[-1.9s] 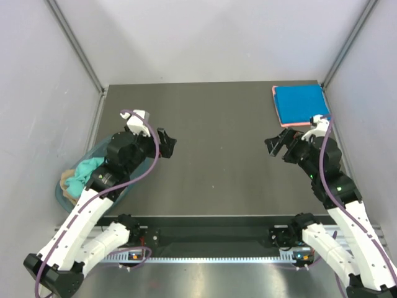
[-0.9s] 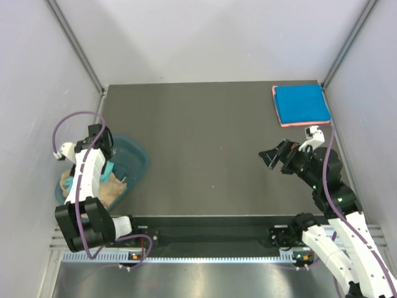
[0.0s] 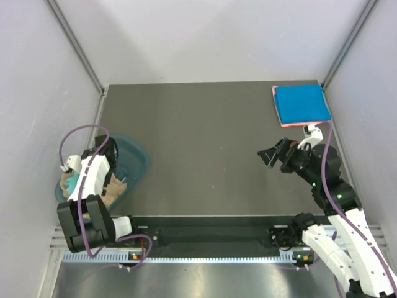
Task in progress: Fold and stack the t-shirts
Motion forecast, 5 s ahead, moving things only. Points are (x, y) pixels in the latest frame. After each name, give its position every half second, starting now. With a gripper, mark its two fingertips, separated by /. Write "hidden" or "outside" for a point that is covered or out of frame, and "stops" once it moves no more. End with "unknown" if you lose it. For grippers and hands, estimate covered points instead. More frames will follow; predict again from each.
turquoise t-shirt: (89, 175) (89, 174) (99, 166) (176, 67) (235, 163) (235, 163) (236, 161) (238, 145) (226, 155) (221, 159) (219, 159)
robot's left gripper: (97, 195)/(101, 179) (85, 174)/(92, 157) (98, 159)/(98, 159) (162, 85)/(162, 85) (192, 173)/(201, 171) (197, 174)/(207, 173) (210, 153)/(210, 153) (222, 93)/(222, 93) (192, 165)/(195, 164) (178, 157)/(193, 155) (168, 143)/(179, 140)
robot's right gripper: (259, 151)/(277, 154) (257, 152)/(275, 155) (261, 149)/(279, 151) (262, 151)/(279, 152) (268, 158)/(285, 164) (253, 164)/(269, 170) (250, 146)/(260, 147) (269, 103)/(269, 103) (286, 143)/(286, 143) (276, 173)/(276, 173) (271, 167)/(271, 167)

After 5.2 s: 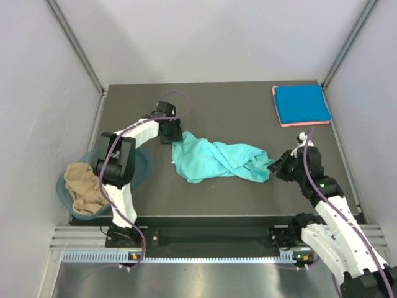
turquoise t-shirt: (218, 159) (226, 132) (236, 108) (232, 136) (230, 150) stops
robot's left gripper: (173, 143)/(182, 142) (184, 79)/(184, 79) (185, 166)/(185, 166) (177, 160)/(185, 159) (183, 144)/(189, 144) (189, 137)/(194, 137) (189, 139)/(193, 139) (191, 139)/(191, 139) (190, 127)/(190, 127) (181, 120)/(181, 120) (177, 130)/(177, 130)
robot's right gripper: (269, 166)/(269, 166) (284, 93)/(284, 93) (278, 157)/(278, 157) (275, 182)/(275, 182) (274, 181)/(274, 181) (274, 181)/(274, 181) (274, 181)/(274, 181) (274, 180)/(274, 180) (278, 180)/(278, 180) (280, 171)/(286, 177) (280, 177)/(285, 185)

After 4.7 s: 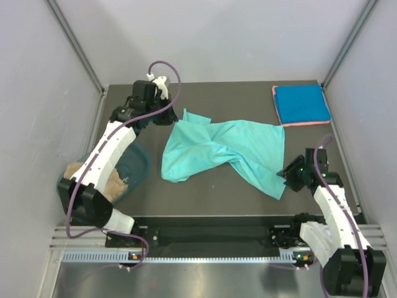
turquoise t-shirt: (226, 150) (229, 150) (230, 151) (230, 151) (230, 152) (235, 149) (245, 154) (225, 182) (222, 192) (226, 160) (207, 107)
robot's left gripper: (178, 119)/(178, 119) (178, 142)/(178, 142) (178, 147)/(178, 147) (179, 147)/(179, 147) (179, 148)/(179, 148) (180, 136)/(180, 136) (140, 102)/(140, 102) (154, 123)/(154, 123) (171, 151)/(171, 151) (166, 115)/(166, 115) (136, 67)/(136, 67)
robot's right gripper: (279, 174)/(285, 181) (279, 174)/(283, 183) (282, 172)/(284, 180) (282, 178)/(284, 184) (290, 178)/(290, 178) (299, 158)/(299, 158) (359, 131)/(359, 131) (309, 139)/(309, 139) (288, 147)/(288, 147) (288, 109)/(288, 109) (334, 71)/(334, 71)

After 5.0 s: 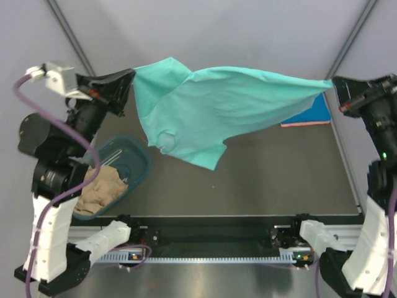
turquoise t-shirt: (207, 107) (227, 155) (223, 189) (220, 181) (218, 174) (217, 172) (215, 170) (215, 171) (215, 171) (217, 171) (218, 172)
robot's left gripper: (133, 68)/(133, 68) (47, 84)/(47, 84) (156, 69)/(156, 69) (176, 114)/(176, 114) (174, 97)/(174, 97) (173, 99)/(173, 99) (166, 98)/(166, 98) (165, 101)/(165, 101) (167, 101)/(167, 101) stops
robot's right gripper: (338, 75)/(338, 75) outside (314, 106)/(314, 106) (274, 122)/(274, 122) (272, 105)/(272, 105) (272, 104)/(277, 107) (284, 144)/(288, 149) (292, 185)/(296, 191) (295, 186)/(297, 190) (302, 193)/(302, 193) (307, 187)/(310, 196)

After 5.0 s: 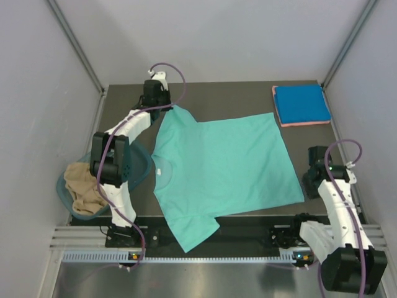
turquoise t-shirt: (218, 172) (218, 172) (218, 172) (218, 172) (218, 172) (218, 172) (218, 172) (219, 172) (220, 173) (222, 177) (223, 180)
robot's left gripper: (170, 102)/(170, 102) (177, 106)/(177, 106) (176, 104)/(176, 104) (177, 109)/(177, 109) (177, 110)/(177, 110) (177, 113)/(177, 113) (176, 112)/(176, 112) (174, 114)/(174, 114) (168, 117)/(168, 117) (164, 146)/(164, 146) (163, 157)/(163, 157)
robot's right gripper: (307, 185)/(311, 194) (291, 125)/(294, 132) (271, 109)/(274, 114) (266, 112)/(269, 116) (268, 112)/(271, 117) (268, 113)/(270, 118) (271, 114)/(272, 117) (272, 114)/(272, 114) (269, 114)/(269, 114) (278, 128)/(278, 128) (278, 131)/(278, 131)

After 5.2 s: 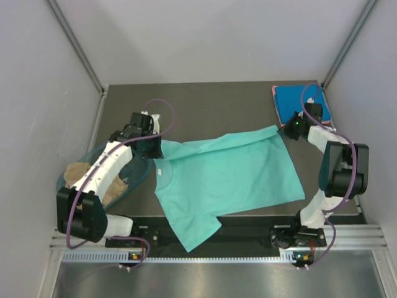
robot's left gripper: (163, 157)/(163, 157) (167, 171)/(167, 171) (167, 179)/(167, 179) (168, 184)/(168, 184) (170, 164)/(172, 164) (174, 166)/(176, 166) (178, 159)/(180, 159) (181, 149)/(183, 149) (177, 153)/(179, 153) (176, 154)/(178, 154) (181, 152)/(183, 151)
robot's right gripper: (279, 131)/(279, 131) (282, 138)/(282, 138) (285, 142)/(285, 142) (285, 143)/(285, 143) (287, 145)/(289, 148) (282, 148)/(284, 149) (304, 159)/(306, 161) (297, 148)/(302, 152) (286, 154)/(290, 159) (289, 153)/(291, 157) (294, 156)/(294, 156)

